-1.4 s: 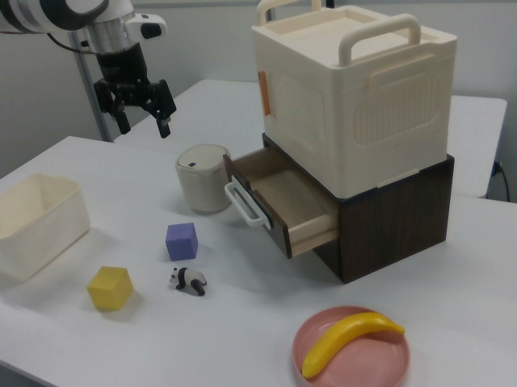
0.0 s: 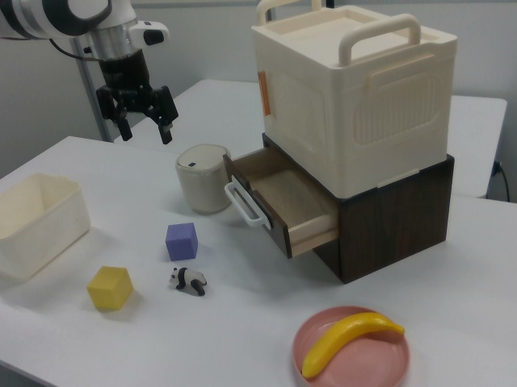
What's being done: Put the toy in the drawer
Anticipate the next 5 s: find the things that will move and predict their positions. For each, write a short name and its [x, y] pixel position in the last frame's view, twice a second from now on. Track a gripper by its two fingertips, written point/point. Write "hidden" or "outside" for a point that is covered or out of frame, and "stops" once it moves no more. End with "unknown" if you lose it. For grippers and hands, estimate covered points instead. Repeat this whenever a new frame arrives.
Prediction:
gripper: [167, 142]/[131, 139] [169, 142]/[133, 140] [171, 141]/[135, 141] [174, 141]/[138, 141] [176, 143]/[140, 143] [176, 144]/[140, 143] [178, 156]/[142, 157] [177, 207]/[142, 214] [185, 222]/[150, 230] [183, 227]/[152, 228] [172, 249]/[162, 239]

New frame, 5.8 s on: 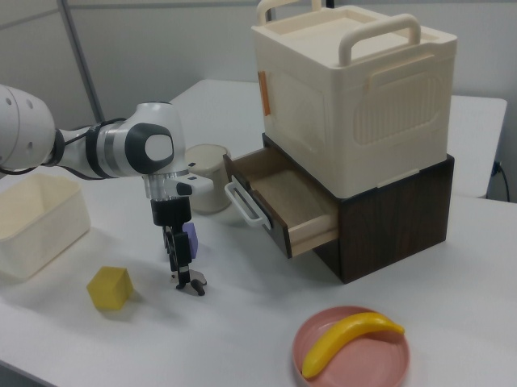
panda toy: [188, 281] [188, 281] [188, 281] [188, 281] [190, 277] [193, 274] [195, 252] [197, 214] [203, 175] [234, 134] [260, 154]
gripper: [185, 283]/[177, 272] [198, 270]/[198, 253] [199, 277]/[198, 259] [187, 280]/[185, 263] [187, 279]/[186, 271] [188, 279]/[187, 271] [183, 261]/[181, 253] [184, 237]/[182, 228] [195, 180]/[192, 172] [229, 141]/[223, 132] [266, 167]/[258, 159]

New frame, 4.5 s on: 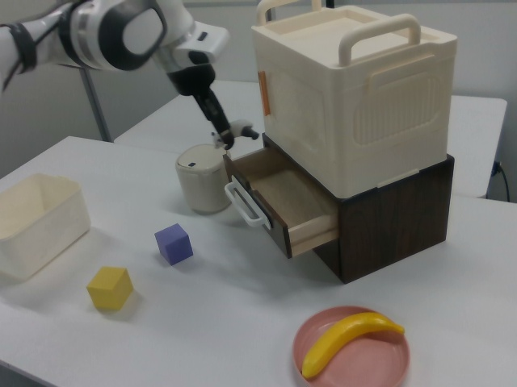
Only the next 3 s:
panda toy: [235, 133] [261, 155] [278, 172] [281, 183] [283, 193] stops
gripper: [230, 141]/[224, 132] [266, 168]/[259, 159] [273, 176]/[265, 168] [281, 180]/[264, 164] [280, 177]/[261, 160] [212, 159]/[187, 149] [165, 152]/[135, 148]

